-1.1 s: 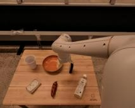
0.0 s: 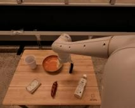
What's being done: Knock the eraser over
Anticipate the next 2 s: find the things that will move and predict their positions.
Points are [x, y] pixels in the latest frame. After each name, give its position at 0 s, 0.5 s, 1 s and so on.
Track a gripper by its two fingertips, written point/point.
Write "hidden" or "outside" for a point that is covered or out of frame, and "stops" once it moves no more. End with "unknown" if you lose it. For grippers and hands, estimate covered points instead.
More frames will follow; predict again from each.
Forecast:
robot's right gripper: [58, 68]/[72, 62] [58, 68]/[72, 62] [62, 66]/[75, 61] [68, 66]/[81, 62] [71, 66]/[83, 62]

